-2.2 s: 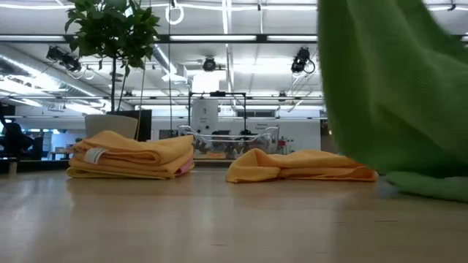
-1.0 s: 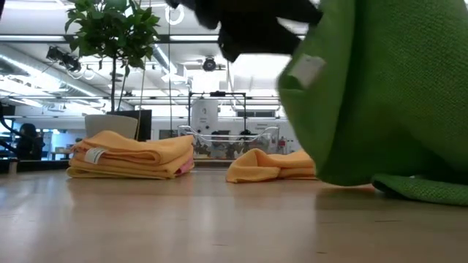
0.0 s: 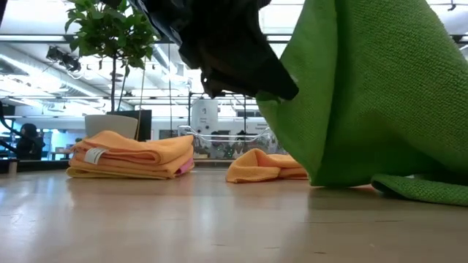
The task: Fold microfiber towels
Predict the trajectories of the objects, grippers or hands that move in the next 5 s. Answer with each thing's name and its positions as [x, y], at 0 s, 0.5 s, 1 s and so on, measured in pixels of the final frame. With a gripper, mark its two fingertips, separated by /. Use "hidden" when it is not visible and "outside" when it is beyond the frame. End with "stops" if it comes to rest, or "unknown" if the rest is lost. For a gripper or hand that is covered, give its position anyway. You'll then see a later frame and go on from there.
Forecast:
green microfiber towel: [380, 99] [293, 72] [231, 56] [257, 88] [241, 143] [268, 181] [279, 185] [282, 191] [282, 191] [267, 203] [260, 209]
robot's left gripper: [287, 99]/[291, 92] outside outside outside outside [162, 133]/[162, 132] [181, 143]/[181, 142] [191, 148]/[192, 139] [213, 86]/[207, 52] [139, 249]/[137, 249] outside
robot's right gripper: outside outside outside outside outside outside [423, 159]/[423, 159] [414, 157]/[414, 157] [416, 151]/[416, 151] [401, 144]/[401, 144] [380, 173]/[381, 173]

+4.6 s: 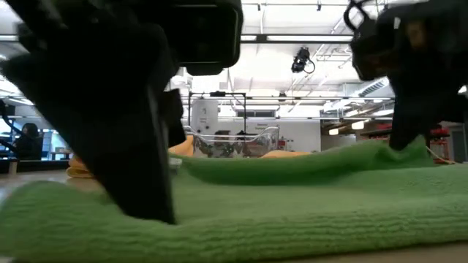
green microfiber towel: [263, 206] [259, 210] [256, 213] [256, 213] [256, 212] [256, 212] [256, 212] [258, 213] [262, 207] [265, 202] [267, 202]
robot's left gripper: [110, 261]/[108, 261] outside outside outside [149, 231]/[148, 230] [96, 192]/outside [76, 210]/outside outside [110, 164]/[26, 118] [90, 149]/outside [95, 234]/outside
robot's right gripper: [395, 149]/[395, 149] [380, 173]/[380, 173] [361, 137]/[368, 143] outside outside outside outside outside outside outside outside

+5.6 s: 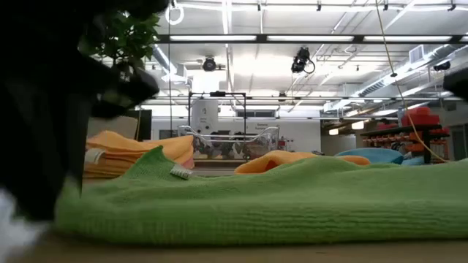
green microfiber towel: [271, 201] [282, 158] [292, 127] [296, 122] [295, 120] [290, 70] [291, 41] [306, 128] [317, 198] [311, 202] [310, 202]
robot's left gripper: [57, 210]/[52, 211] [188, 54]/[187, 52] [223, 16]/[223, 13] [231, 18]/[231, 16] [228, 24]/[228, 22] outside outside outside [241, 132]/[242, 131] stops
robot's right gripper: outside outside outside outside outside outside outside outside outside [461, 86]/outside outside

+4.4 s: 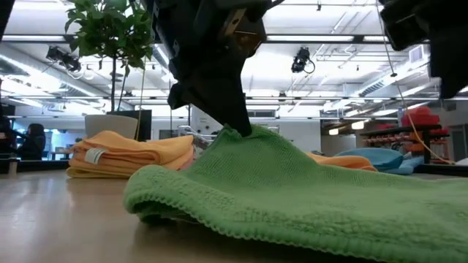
green microfiber towel: [311, 202] [311, 202] [308, 202] [305, 202] [309, 201] [314, 199] [306, 199] [304, 199] [311, 196] [320, 193] [331, 192]
robot's left gripper: [242, 133]/[243, 133] [242, 133]/[243, 133] [231, 139]/[232, 138] [227, 140]/[228, 140] [225, 142]/[226, 141] [221, 144]/[221, 143] [221, 144]/[222, 144] [217, 147]/[217, 147] [218, 147]/[219, 147] [224, 141]/[231, 138] [160, 108]/[154, 92]
robot's right gripper: [438, 78]/[448, 99] outside outside outside outside outside outside outside outside [440, 142]/[440, 142] outside

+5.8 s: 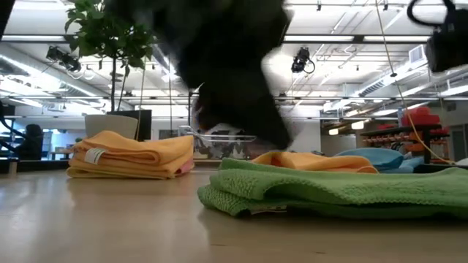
green microfiber towel: [347, 191] [347, 191] [344, 188] [337, 185] [333, 183] [333, 185] stops
robot's left gripper: [277, 155]/[286, 143] [241, 146]/[235, 137] [197, 210]/[196, 210] [278, 88]/[278, 86] [209, 127]/[208, 125] [206, 137]/[203, 132] [163, 72]/[146, 29] [146, 173]/[173, 104] [186, 162]/[210, 119] [181, 176]/[202, 139] [209, 154]/[230, 107]

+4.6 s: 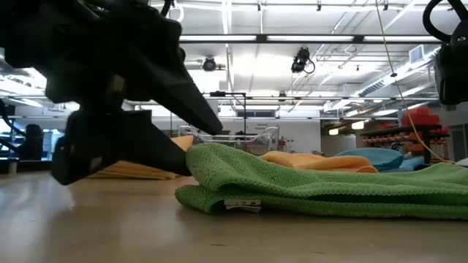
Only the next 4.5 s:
green microfiber towel: [333, 188] [330, 187] [326, 187] [323, 188] [321, 190] stops
robot's left gripper: [191, 169]/[213, 130] [208, 155]/[225, 117] [201, 152]/[204, 147] [182, 191]/[185, 186] [135, 223]/[154, 196] [114, 139]/[126, 113] [194, 114]/[187, 113] [202, 158]/[194, 162] [195, 159]/[184, 165] [198, 166]/[189, 173]

